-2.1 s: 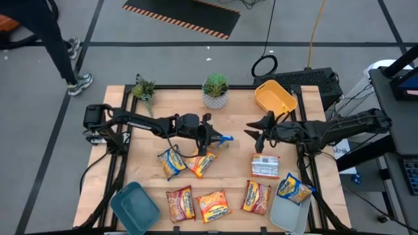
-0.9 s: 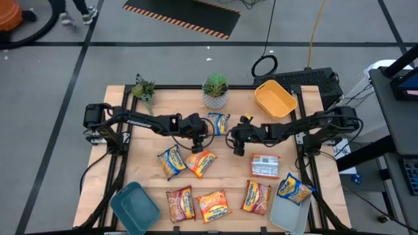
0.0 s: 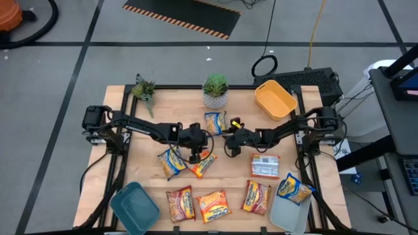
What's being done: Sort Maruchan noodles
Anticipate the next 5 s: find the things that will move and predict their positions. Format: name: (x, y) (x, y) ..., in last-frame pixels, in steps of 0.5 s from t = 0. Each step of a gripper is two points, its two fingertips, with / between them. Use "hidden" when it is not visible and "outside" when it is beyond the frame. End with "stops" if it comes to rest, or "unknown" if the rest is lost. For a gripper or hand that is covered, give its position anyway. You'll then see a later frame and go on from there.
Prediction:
blue noodle packet: (216, 123) (216, 123) (216, 123) (216, 124) (216, 124) (216, 124) (221, 126) (225, 136) (227, 144) stops
robot's left gripper: (206, 144)/(206, 148) (207, 144)/(207, 148) (208, 143)/(208, 147) (209, 143)/(208, 147) (210, 143)/(210, 147) (211, 143)/(211, 147) (212, 142)/(212, 146) (210, 139)/(210, 144) (213, 135)/(215, 148) (221, 134)/(224, 149) (225, 138)/(226, 152)
robot's right gripper: (222, 135)/(222, 131) (222, 135)/(222, 134) (226, 134)/(226, 128) (229, 128)/(230, 122) (228, 130)/(230, 121) (229, 126)/(229, 126) (229, 124)/(229, 124) (233, 129)/(233, 129) (233, 137)/(233, 137) stops

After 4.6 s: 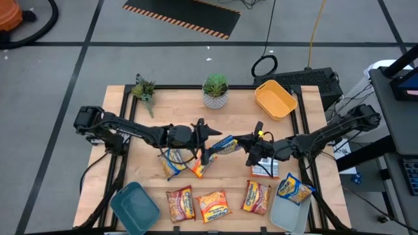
blue noodle packet: (226, 146) (226, 144) (227, 143) (229, 144) (231, 145) (233, 147) (234, 146) (234, 141) stops
robot's left gripper: (222, 135)/(224, 149) (225, 137)/(226, 150) (225, 141)/(226, 146) (227, 144)/(227, 148) (229, 143)/(229, 147) (229, 143)/(229, 147) (230, 140)/(230, 144) (231, 136)/(231, 140) stops
robot's right gripper: (233, 137)/(233, 137) (233, 137)/(233, 137) (233, 136)/(233, 136) (241, 131)/(242, 128) (252, 130)/(254, 124) (255, 130)/(258, 123) (256, 146)/(257, 135) (249, 148)/(250, 137) (239, 149)/(240, 137) (240, 143)/(241, 135) (241, 141)/(242, 136)

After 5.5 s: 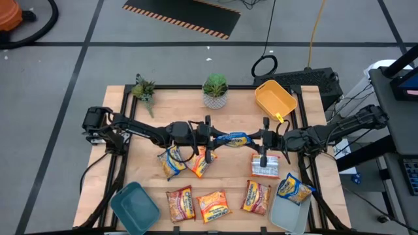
blue noodle packet: (234, 140) (234, 138) (241, 157) (262, 180) (285, 190) (289, 190) (288, 192) (285, 204) stops
robot's left gripper: (230, 137)/(231, 142) (219, 132)/(219, 144) (206, 127)/(208, 139) (206, 126)/(208, 138) (206, 127)/(208, 139) (206, 127)/(208, 139) (206, 127)/(208, 139) (206, 127)/(208, 139) (206, 127)/(208, 139) (204, 128)/(206, 140) (201, 130)/(203, 141)
robot's right gripper: (241, 141)/(242, 137) (243, 141)/(243, 138) (252, 159)/(251, 155) (272, 182)/(272, 179) (292, 193)/(293, 190) (294, 193)/(295, 190) (295, 192)/(296, 188) (296, 195)/(297, 188) (277, 182)/(279, 175) (251, 160)/(252, 153) (228, 153)/(229, 145)

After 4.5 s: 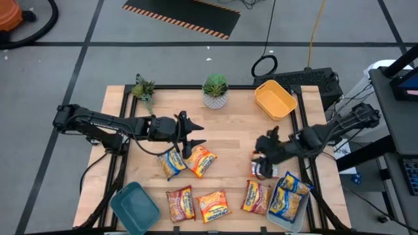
robot's left gripper: (204, 128)/(206, 140) (201, 130)/(203, 141) (199, 130)/(201, 141) (195, 132)/(197, 144) (191, 135)/(192, 147) stops
robot's right gripper: (251, 160)/(252, 153) (228, 153)/(229, 145) (218, 155)/(219, 147) (210, 154)/(211, 145) (211, 156)/(211, 147) (213, 159)/(213, 150) (235, 169)/(234, 161) (244, 164)/(246, 157) (248, 157)/(248, 149) (249, 159)/(249, 151) (249, 154)/(249, 147)

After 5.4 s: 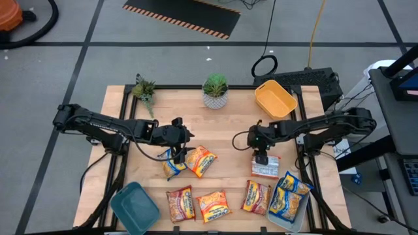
orange and white noodle packet: (265, 166) (266, 166) (266, 165) (257, 156) (246, 141) (239, 128) (237, 132) stops
robot's left gripper: (194, 136)/(195, 148) (195, 136)/(196, 147) (195, 136)/(196, 147) (197, 135)/(198, 147) (202, 133)/(203, 145) (210, 131)/(212, 143) (222, 131)/(225, 142) (223, 129)/(227, 140) (224, 127)/(231, 142) (225, 128)/(231, 142) (229, 130)/(234, 143)
robot's right gripper: (252, 154)/(252, 148) (252, 156)/(252, 151) (255, 156)/(255, 155) (244, 146)/(244, 146) (241, 128)/(241, 128) (241, 121)/(241, 121) (239, 124)/(239, 124) stops

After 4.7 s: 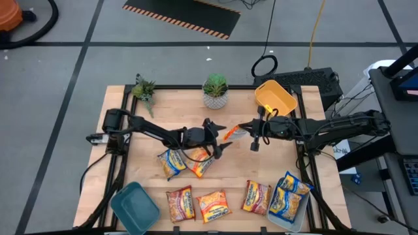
orange and white noodle packet: (236, 133) (235, 132) (234, 131) (234, 135) (235, 139) (236, 144) (235, 146) (234, 142) (243, 126) (259, 104) (272, 92)
robot's left gripper: (226, 128)/(232, 143) (229, 130)/(233, 141) (230, 131)/(232, 136) (229, 131)/(231, 136) (232, 141)/(232, 146) (232, 142)/(232, 147) (233, 147)/(232, 152) (232, 145)/(232, 150) (229, 131)/(233, 142) stops
robot's right gripper: (238, 126)/(238, 126) (238, 126)/(238, 126) (238, 126)/(238, 126) (238, 128)/(239, 124) (244, 139)/(246, 127) (240, 145)/(241, 133) (239, 150)/(239, 140) (239, 147)/(239, 142) (243, 129)/(244, 124) (260, 106)/(264, 102) (273, 95)/(278, 93)

